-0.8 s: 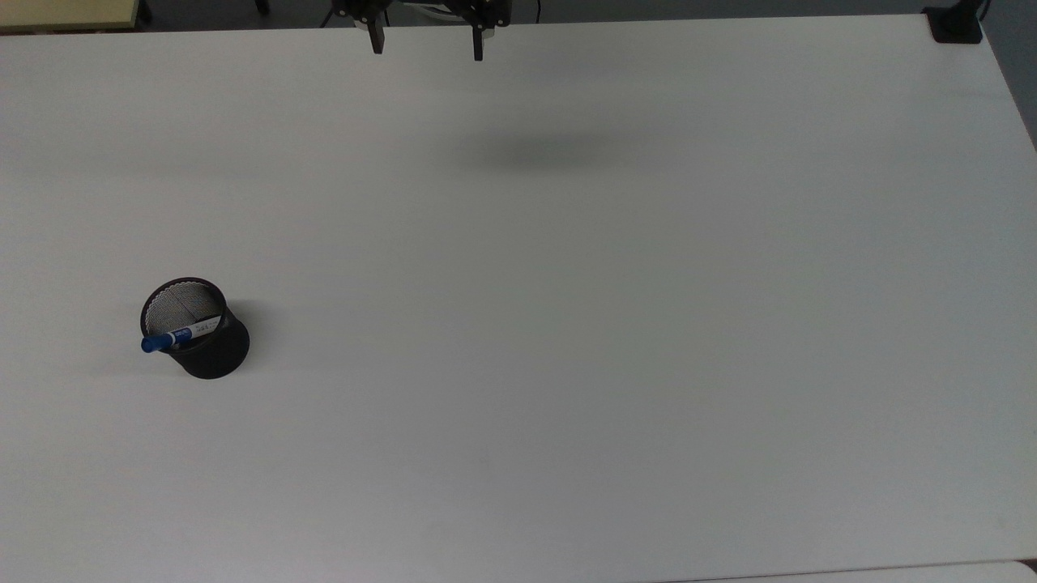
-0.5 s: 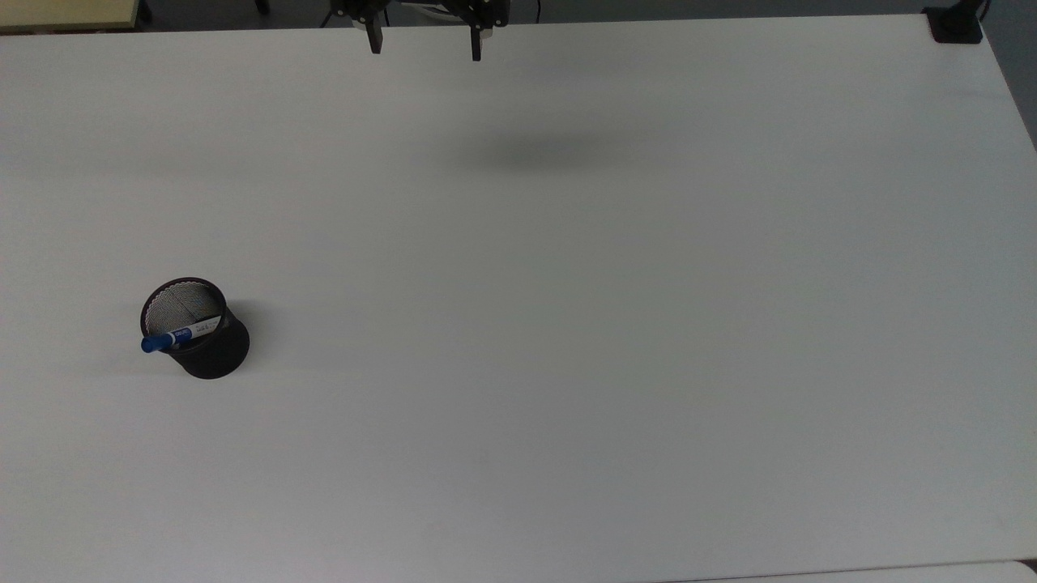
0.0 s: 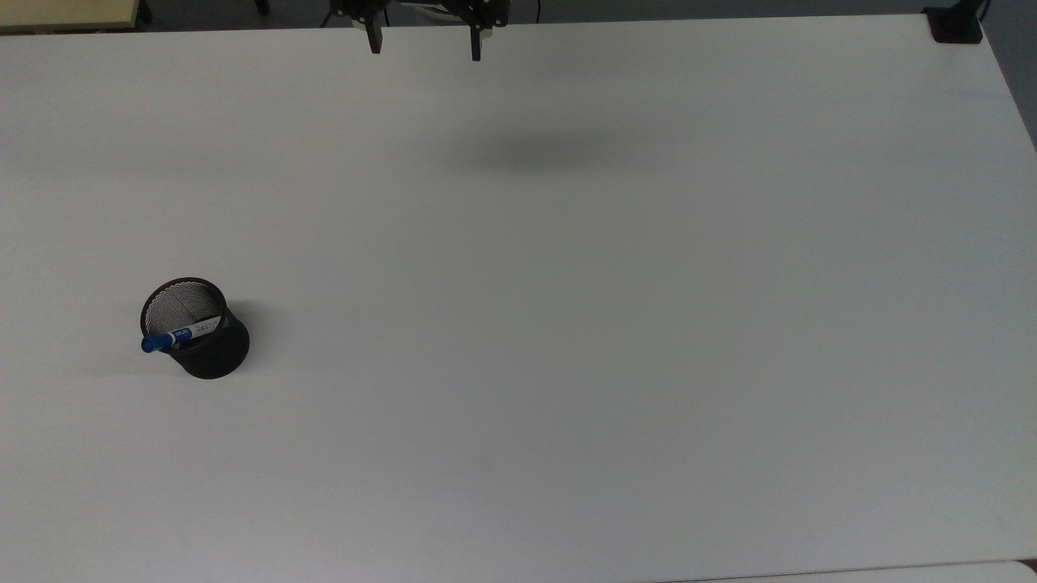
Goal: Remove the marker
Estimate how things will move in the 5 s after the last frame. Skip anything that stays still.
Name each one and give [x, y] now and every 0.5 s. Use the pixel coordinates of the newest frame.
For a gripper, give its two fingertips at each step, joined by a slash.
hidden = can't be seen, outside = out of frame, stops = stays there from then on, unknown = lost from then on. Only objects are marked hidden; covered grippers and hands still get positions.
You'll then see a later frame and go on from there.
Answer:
blue and white marker: [186, 332] [186, 332] [186, 332] [186, 332] [186, 332] [186, 332] [186, 332] [186, 332] [186, 332] [185, 330] [155, 319]
gripper: [381, 47]/[473, 53] [376, 47]/[467, 53] [371, 48]/[463, 55] [329, 60]/[419, 72] [221, 163]/[306, 186] [163, 242]/[243, 270] [127, 289]/[203, 319] [124, 324]/[193, 352] [140, 347]/[181, 363] [144, 353]/[158, 358] [111, 345]/[126, 351]

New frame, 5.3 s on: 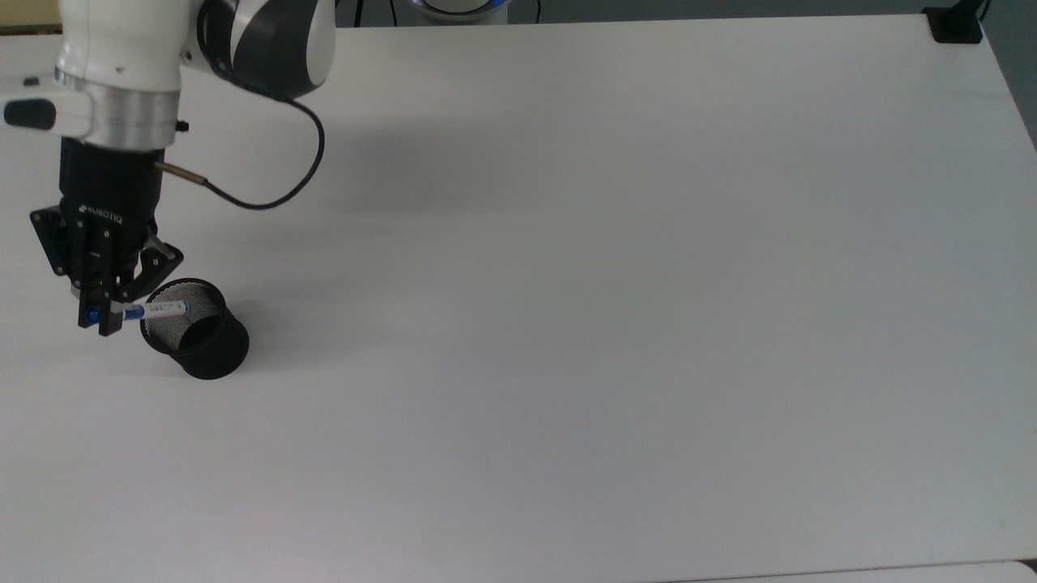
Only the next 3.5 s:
blue and white marker: [138, 313] [217, 292] [322, 297] [351, 307] [363, 316] stops
gripper: [91, 326]/[107, 332] [177, 314]/[193, 319] [296, 328]/[311, 331] [335, 347]/[349, 349] [346, 351]/[372, 355] [351, 340]/[411, 348] [412, 232]/[495, 239] [392, 64]/[483, 74]

